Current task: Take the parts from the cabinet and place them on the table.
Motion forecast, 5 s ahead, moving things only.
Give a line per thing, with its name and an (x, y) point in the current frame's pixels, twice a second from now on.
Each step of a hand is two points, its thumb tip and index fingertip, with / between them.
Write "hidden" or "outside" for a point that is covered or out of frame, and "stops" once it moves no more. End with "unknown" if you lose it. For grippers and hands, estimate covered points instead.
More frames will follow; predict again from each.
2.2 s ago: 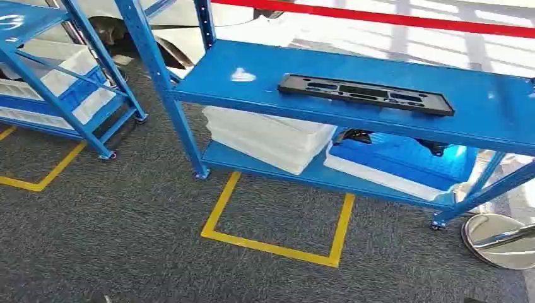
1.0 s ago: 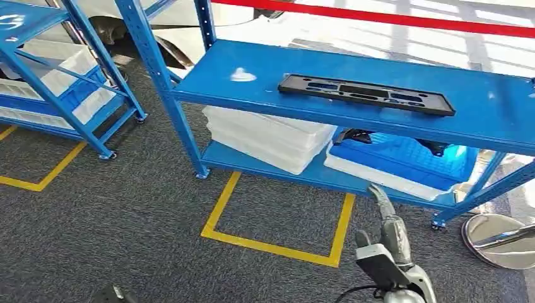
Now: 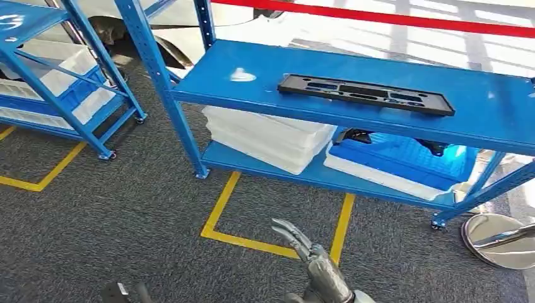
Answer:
black license plate holder: (365, 94) (366, 96) (367, 97) (365, 102) (352, 116) (370, 137) (360, 160) (380, 189) (377, 201) (398, 208) (391, 206)
right robot hand: (288, 296)/(272, 227) (277, 296)/(276, 227) (266, 296)/(279, 227) (257, 294)/(283, 227) (259, 289)/(286, 228) (260, 287)/(288, 227) (262, 286)/(288, 227) (263, 285)/(288, 228) (273, 283)/(301, 227) (310, 270)/(354, 223) (364, 264)/(414, 223)

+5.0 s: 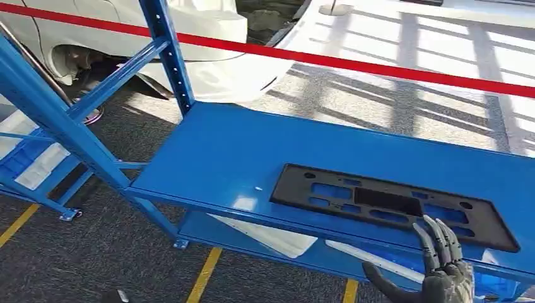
right robot hand: (364, 264)/(414, 223) (397, 282)/(427, 234) (416, 282)/(444, 234) (423, 286)/(432, 233) (437, 271)/(430, 221) (445, 260)/(430, 216) (448, 254)/(431, 213) (439, 250)/(425, 211) (444, 248)/(429, 212) (450, 245)/(438, 209) (452, 241)/(445, 204)

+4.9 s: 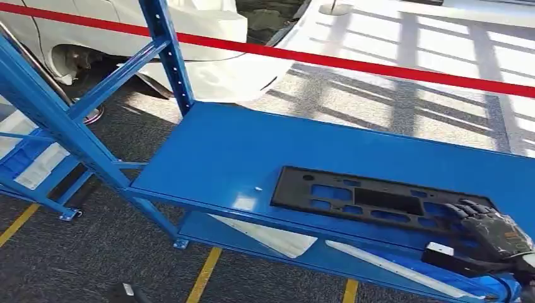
black license plate holder: (391, 205) (391, 205) (392, 204) (388, 202) (367, 208) (347, 214) (335, 214) (330, 210) (324, 207) stops
right robot hand: (452, 242)/(446, 205) (451, 236)/(446, 202) (447, 229)/(454, 206) (444, 226)/(454, 212) (449, 245)/(457, 227) (454, 264)/(461, 241) (452, 273)/(458, 248) (445, 273)/(450, 251) (438, 274)/(443, 253) (433, 273)/(439, 253) (431, 272)/(438, 252)

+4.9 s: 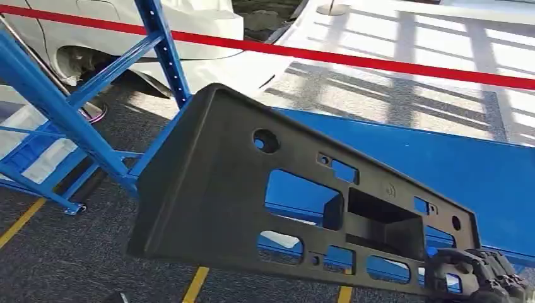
black license plate holder: (324, 205) (323, 204) (323, 203) (321, 203) (320, 203) (319, 206) (324, 204) (328, 201) (333, 199) (345, 200) (349, 201)

